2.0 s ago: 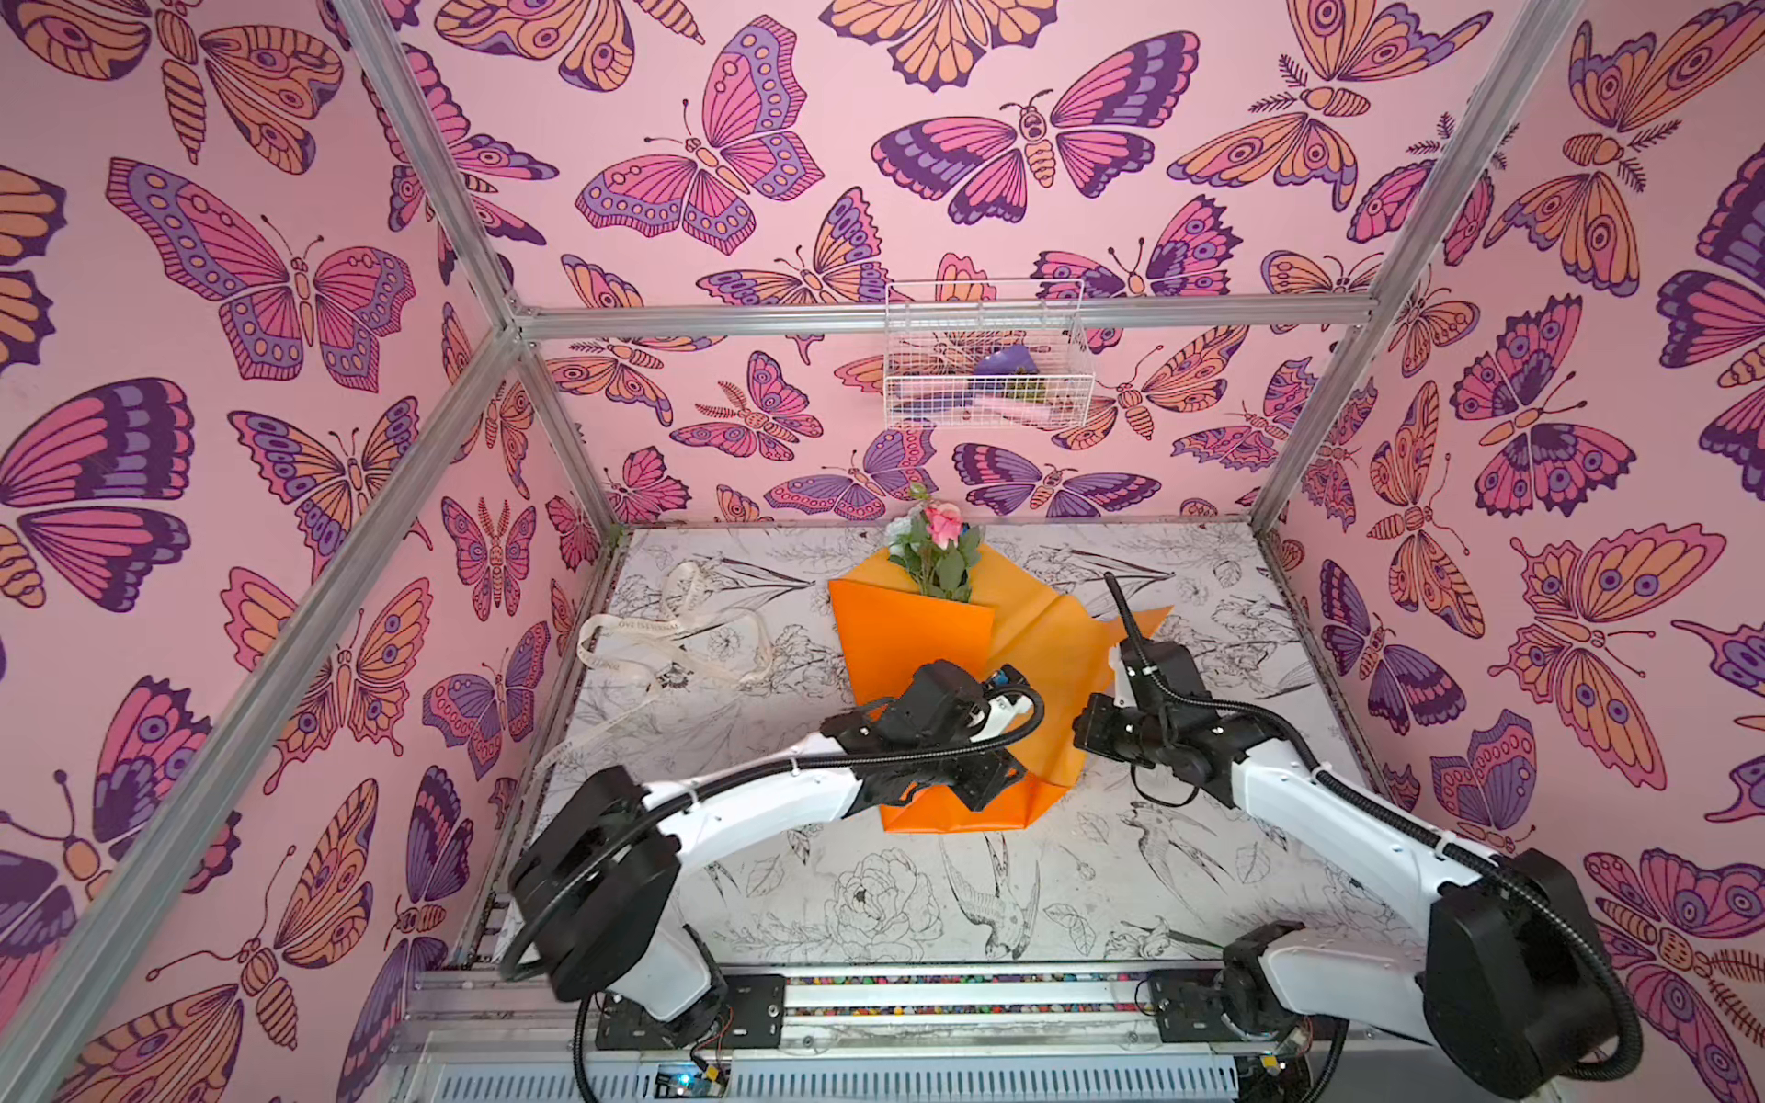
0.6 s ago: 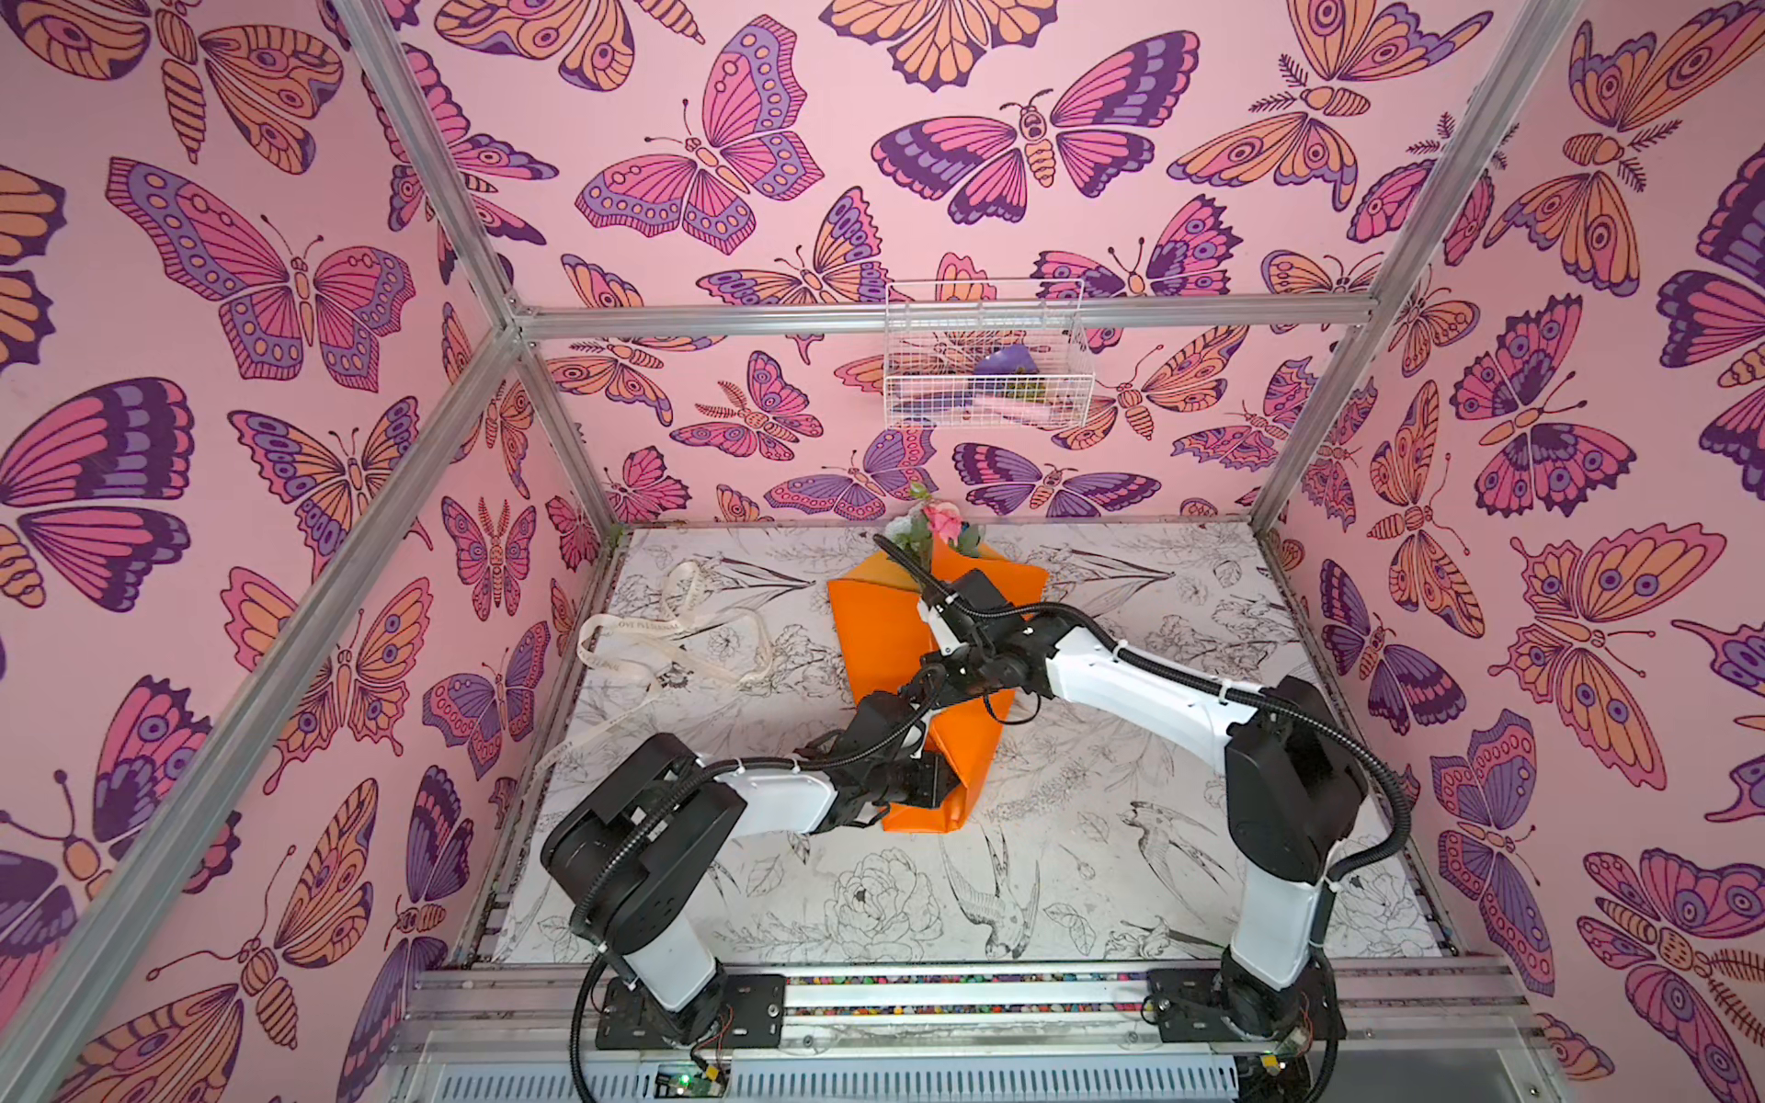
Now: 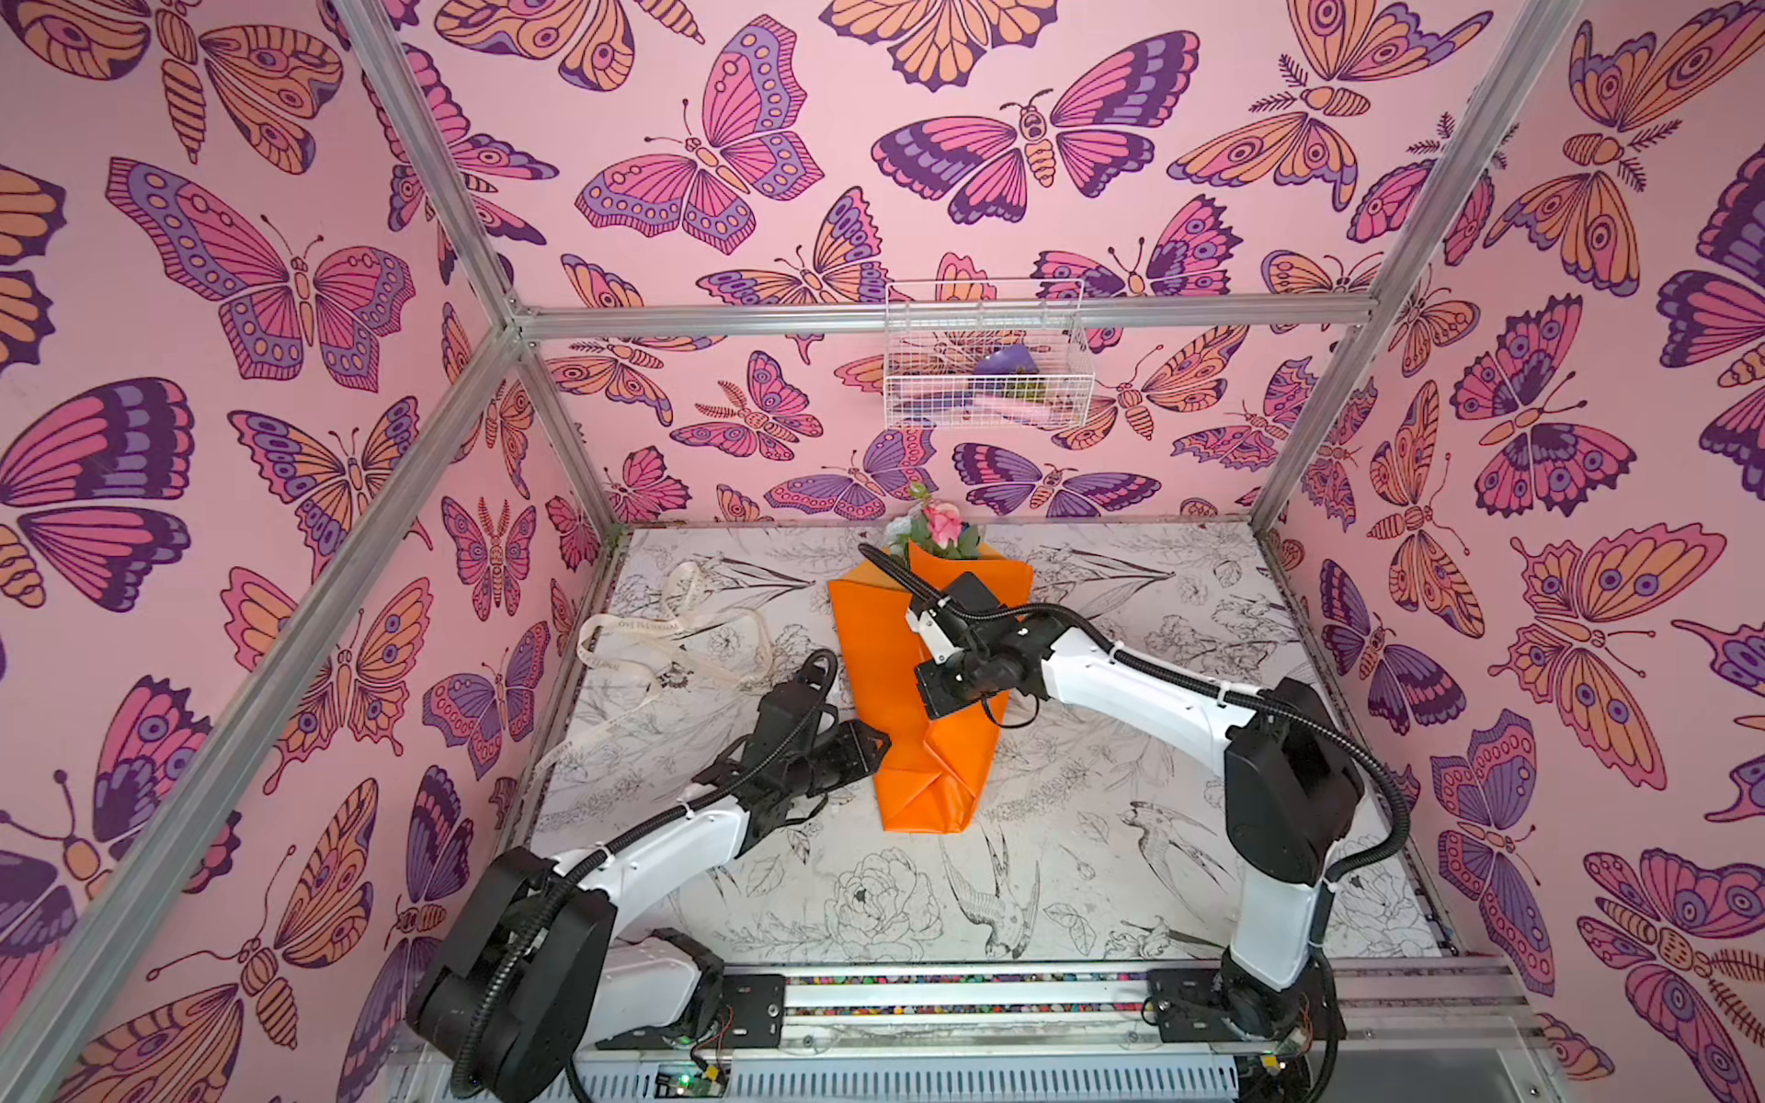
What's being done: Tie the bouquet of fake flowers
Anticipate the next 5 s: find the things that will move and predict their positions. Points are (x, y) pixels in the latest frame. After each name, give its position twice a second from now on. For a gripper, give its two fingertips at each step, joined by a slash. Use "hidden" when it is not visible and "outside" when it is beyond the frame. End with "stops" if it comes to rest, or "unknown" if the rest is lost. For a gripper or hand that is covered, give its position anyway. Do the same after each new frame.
robot's left gripper: (875, 747)/(889, 741) (878, 771)/(888, 763) (854, 754)/(866, 740) (847, 702)/(866, 683) (859, 686)/(877, 669) (867, 674)/(868, 673) (872, 675)/(873, 674) (882, 668)/(883, 668) (886, 664)/(887, 663) (881, 668)/(899, 654) (899, 685)/(922, 665)
robot's right gripper: (923, 695)/(923, 695) (895, 716)/(895, 716) (888, 727)/(888, 727) (881, 719)/(882, 719) (879, 719)/(880, 718) (872, 729)/(897, 714) (901, 723)/(930, 710) (952, 763)/(979, 753) (957, 802)/(987, 781) (969, 778)/(970, 778) (948, 771)/(949, 770)

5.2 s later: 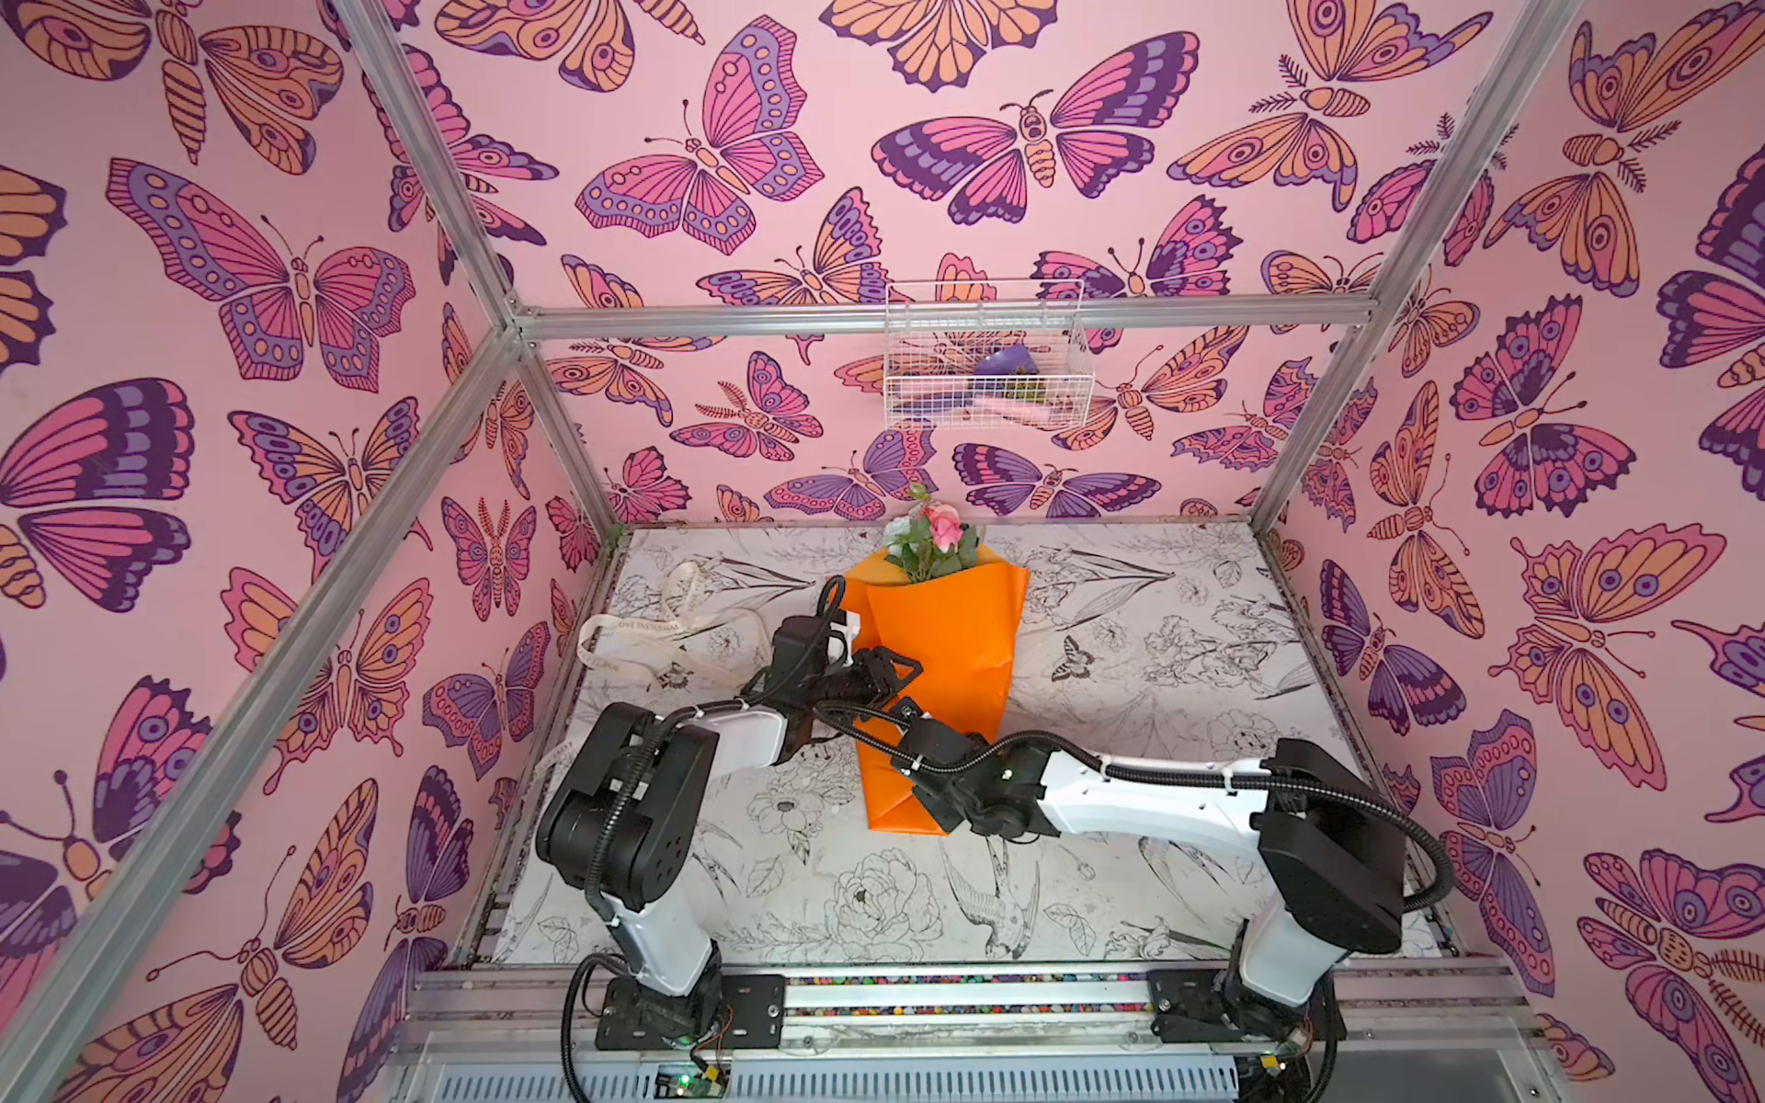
robot's left gripper: (904, 685)/(922, 668) (907, 688)/(908, 688) (908, 688)/(909, 688) (908, 689)/(909, 688) (907, 684)/(907, 684) (897, 683)/(898, 682) (893, 684)/(893, 684) (886, 692)/(887, 692) (880, 700)/(881, 700) stops
robot's right gripper: (941, 770)/(941, 769) (914, 789)/(940, 765) (942, 803)/(986, 774) (953, 806)/(992, 779) (966, 816)/(973, 809) (963, 827)/(974, 812) (936, 821)/(970, 786) (1007, 703)/(1027, 700) (967, 677)/(974, 679) (970, 669)/(975, 672) (990, 623)/(995, 628)

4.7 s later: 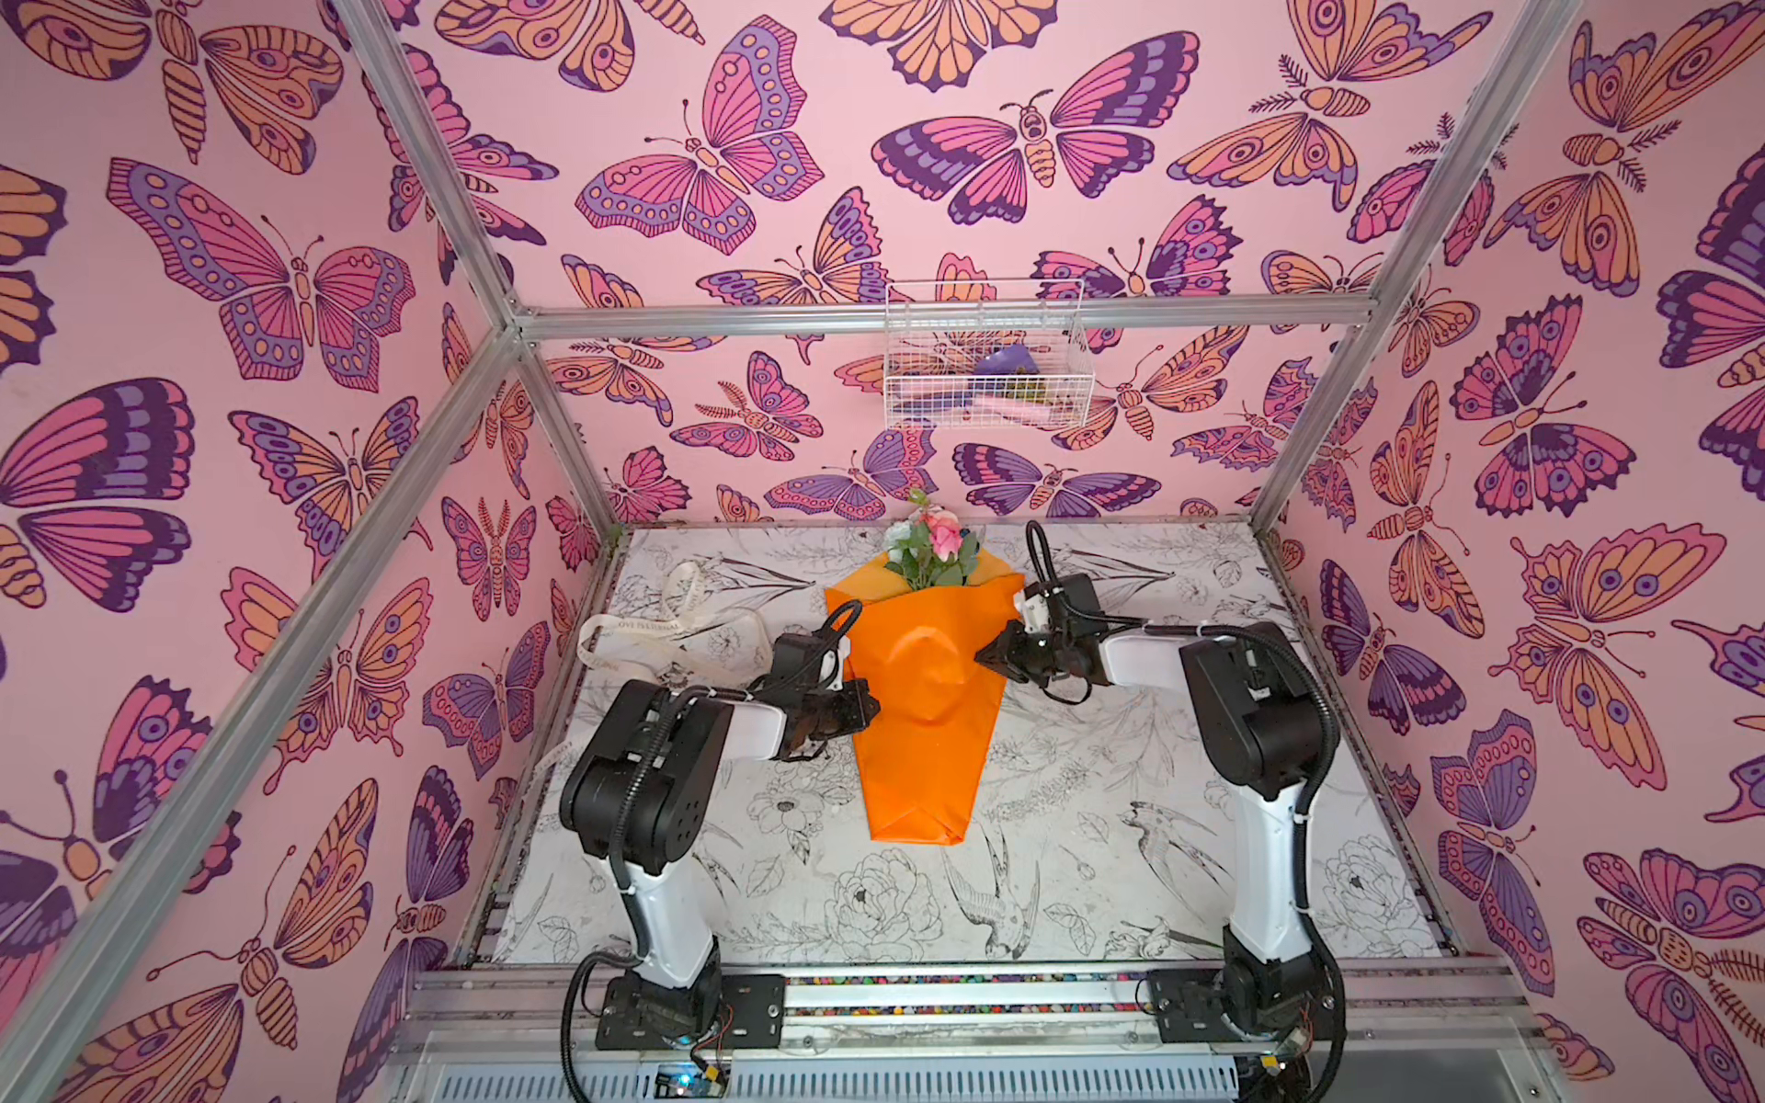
robot's left gripper: (879, 708)/(879, 707) (879, 707)/(880, 707) (879, 707)/(880, 707) (881, 706)/(882, 705) (879, 706)/(880, 705) (870, 705)/(880, 702) (820, 704)/(861, 688) (846, 702)/(867, 694) stops
robot's right gripper: (975, 657)/(980, 660) (997, 599)/(1003, 604) (1019, 566)/(1029, 576) (1012, 564)/(1029, 577) (904, 658)/(922, 665) (889, 702)/(902, 707) (889, 702)/(899, 706) (887, 703)/(898, 707) (894, 664)/(915, 671) (988, 690)/(1027, 706) (966, 690)/(995, 705)

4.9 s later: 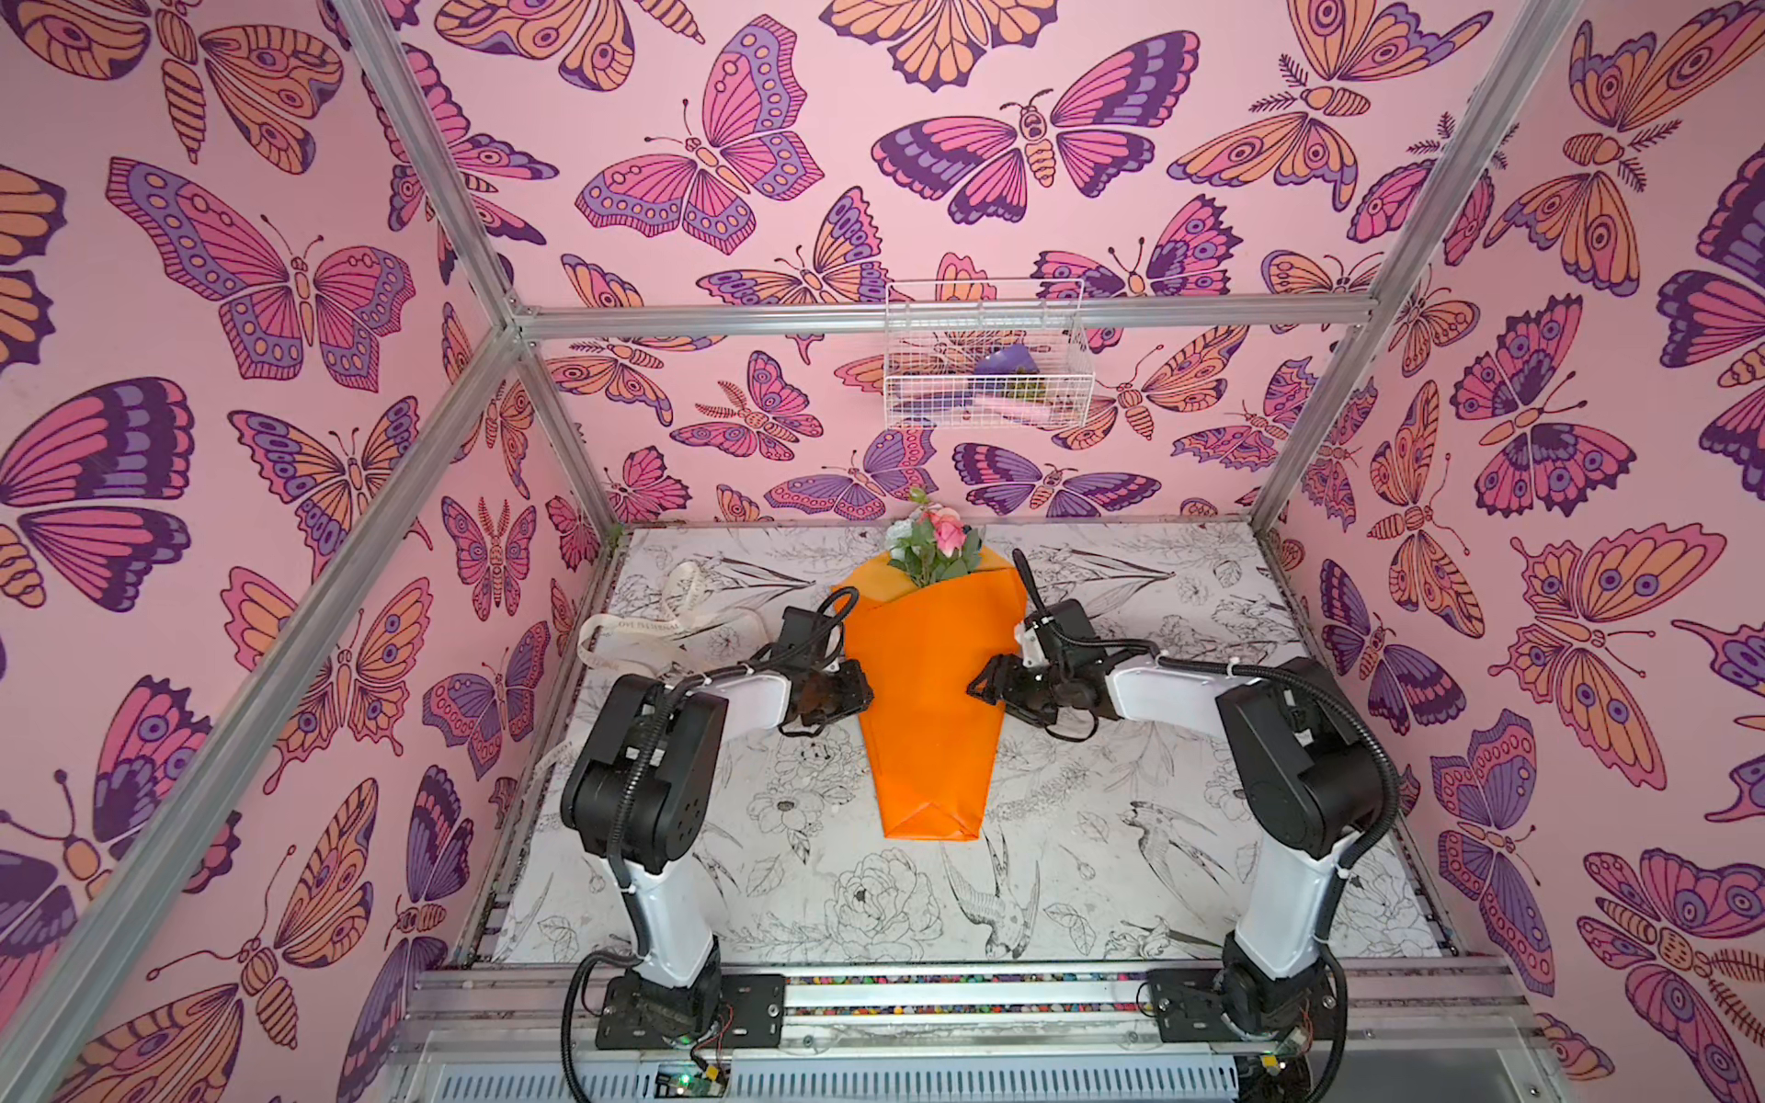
flower bouquet in orange paper: (929, 673) (929, 673) (954, 672) (978, 671) (1048, 677) (1142, 689) (1158, 692) stops
cream ribbon: (662, 651) (662, 651) (662, 651) (662, 651) (662, 651) (662, 651) (662, 651) (662, 651) (662, 651) (669, 653) (756, 676)
robot's left gripper: (859, 701)/(874, 696) (862, 700)/(887, 687) (874, 702)/(875, 702) (873, 703)/(880, 699) (856, 688)/(893, 668) (841, 689)/(891, 662) (832, 687)/(883, 661) (819, 683)/(870, 655) (760, 641)/(808, 624) (762, 647)/(791, 641) (857, 675)/(858, 675)
robot's right gripper: (968, 692)/(998, 707) (964, 689)/(992, 703) (958, 681)/(980, 696) (964, 684)/(965, 684) (1090, 691)/(1091, 691) (1187, 699)/(1219, 715) (1216, 687)/(1259, 709) (1210, 719)/(1247, 743) (1193, 708)/(1227, 733) (1190, 694)/(1222, 720) (1180, 675)/(1211, 698)

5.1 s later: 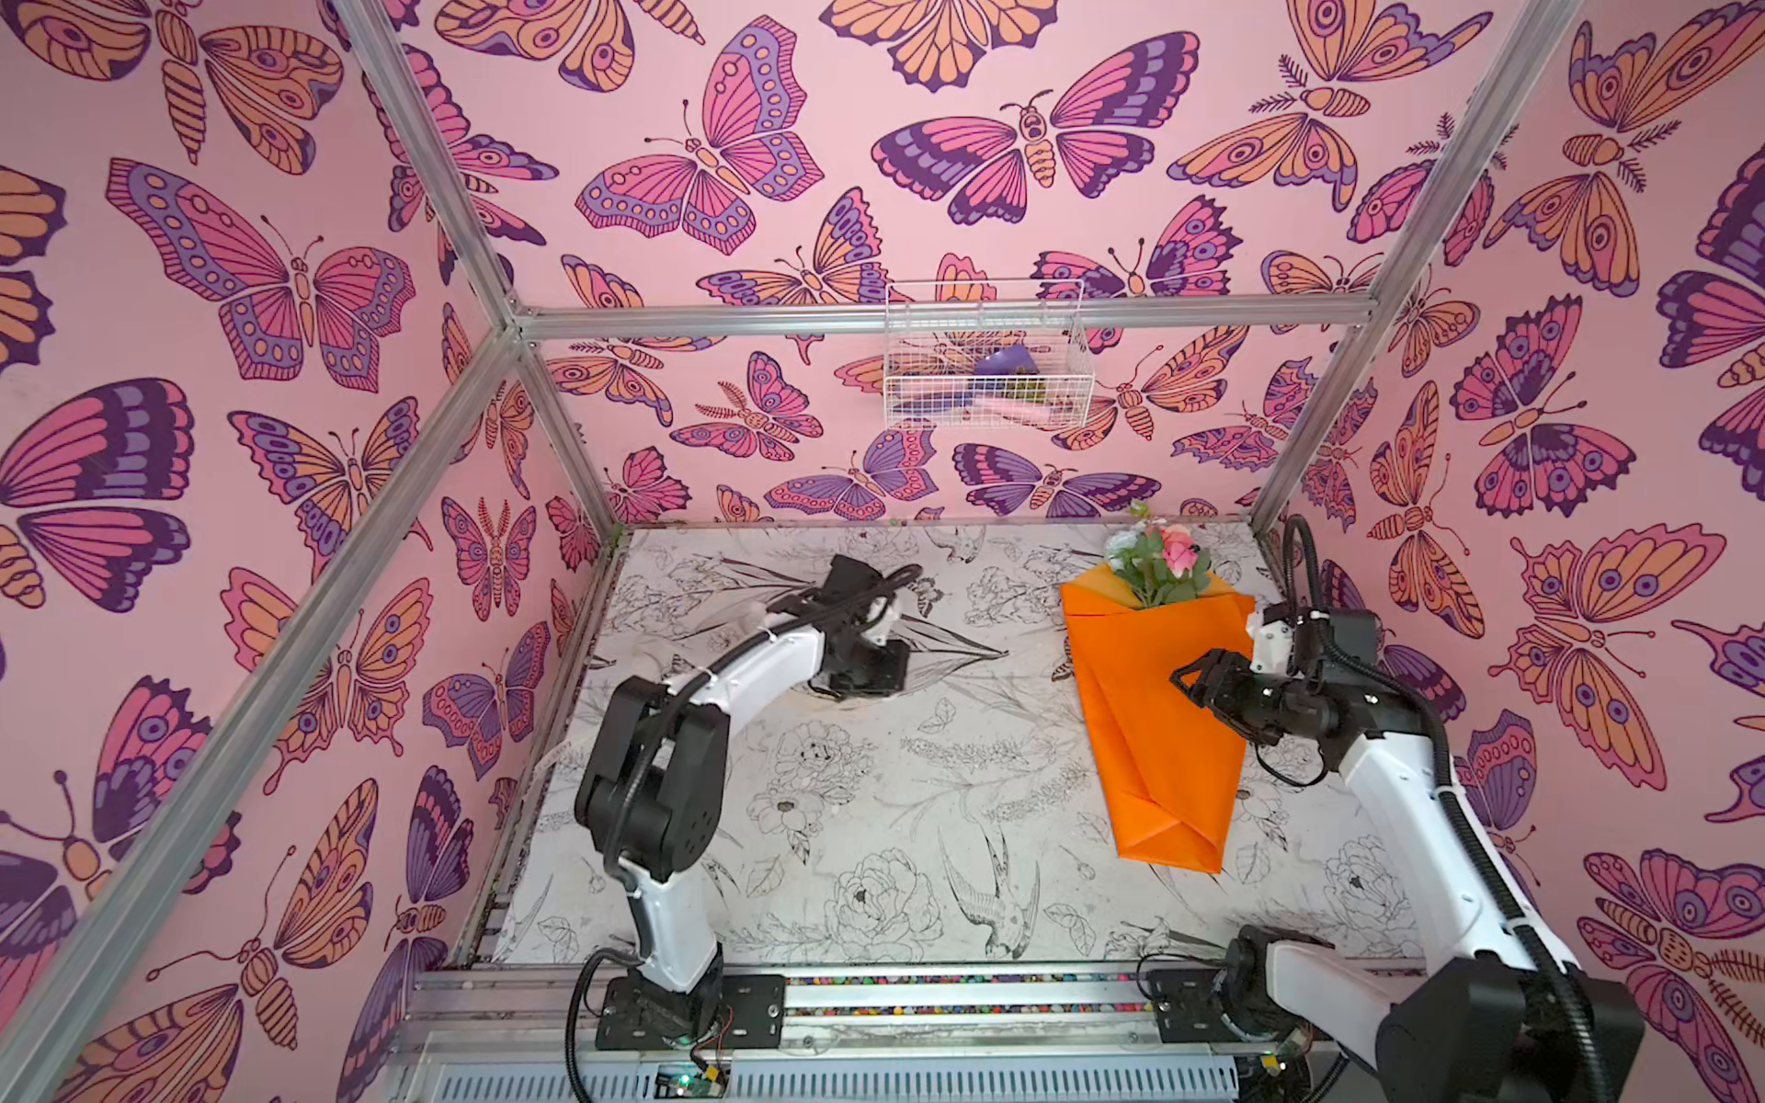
cream ribbon: (778, 681) (872, 717) (869, 711) (869, 711) (870, 711) (872, 711) (881, 717) (879, 729) (886, 735) (897, 745) (903, 749)
robot's left gripper: (904, 686)/(905, 686) (898, 699)/(938, 696) (769, 655)/(809, 643) (735, 691)/(778, 658) (711, 705)/(741, 663) (698, 671)/(699, 668) (676, 653)/(676, 652) (723, 665)/(731, 647) (753, 657)/(771, 624) (807, 653)/(849, 615) (898, 647)/(943, 623)
robot's right gripper: (1172, 676)/(1204, 699) (1109, 684)/(1146, 694) (1023, 698)/(1063, 694) (933, 681)/(967, 675) (904, 670)/(925, 667) (988, 660)/(989, 660) (1152, 614)/(1152, 614) (1049, 676)/(1049, 676) (1034, 719)/(1035, 719) (1063, 784)/(1073, 784) (1071, 760)/(1123, 764)

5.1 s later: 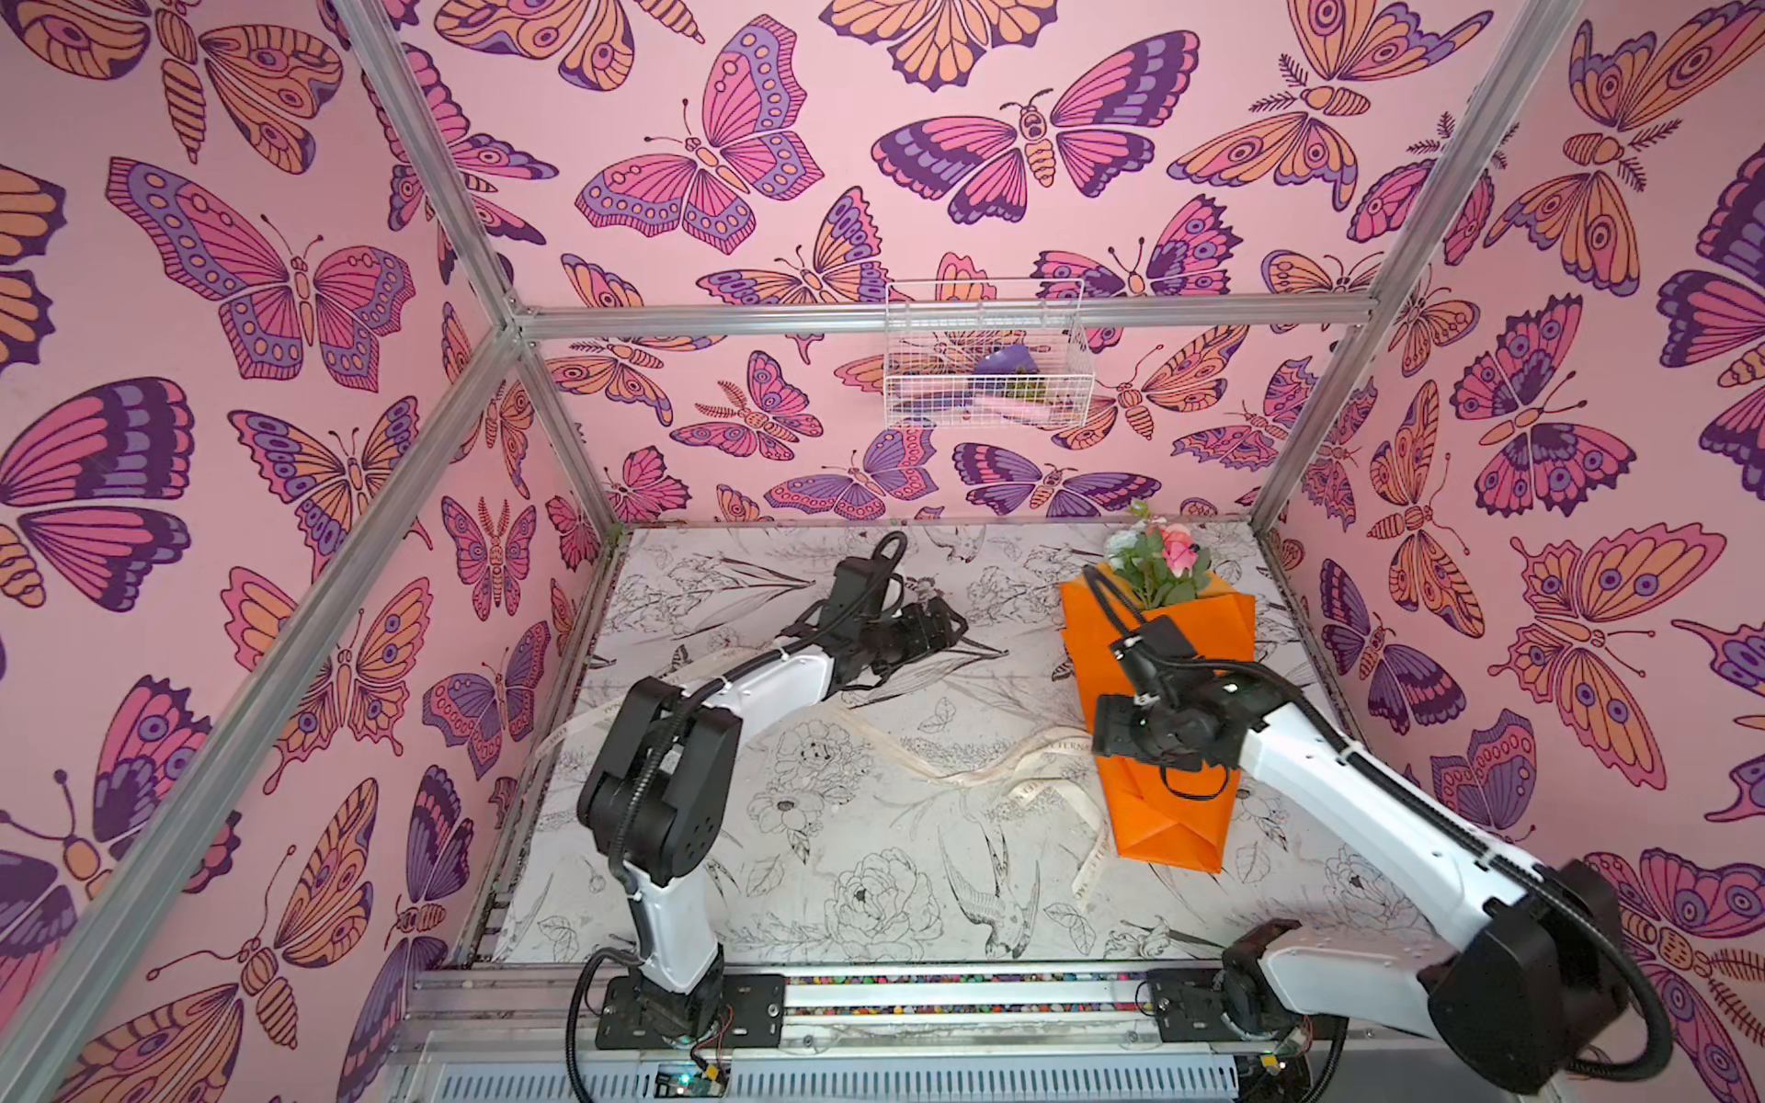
flower bouquet in orange paper: (1158, 692) (1158, 692) (1159, 692) (1160, 691) (1158, 684) (1156, 670) (1168, 661) (1184, 639) (1162, 629) (1078, 687) (974, 710)
robot's left gripper: (924, 648)/(969, 627) (1031, 667)/(1080, 660) (1056, 690)/(1101, 691) (1082, 702)/(1091, 702) (1100, 704)/(1101, 704) (1108, 708)/(1108, 708) (1016, 678)/(1051, 677) (884, 657)/(939, 641) (810, 676)/(866, 651) (767, 704)/(822, 670) (782, 712)/(833, 678)
robot's right gripper: (1096, 736)/(1152, 747) (1225, 675)/(1286, 724) (1223, 703)/(1274, 756) (1188, 709)/(1233, 758) (1143, 695)/(1194, 733) (1141, 708)/(1155, 714) (1169, 704)/(1172, 705) (1188, 686)/(1191, 687) (1158, 683)/(1162, 684) (1070, 750)/(1074, 751) (943, 755)/(946, 756)

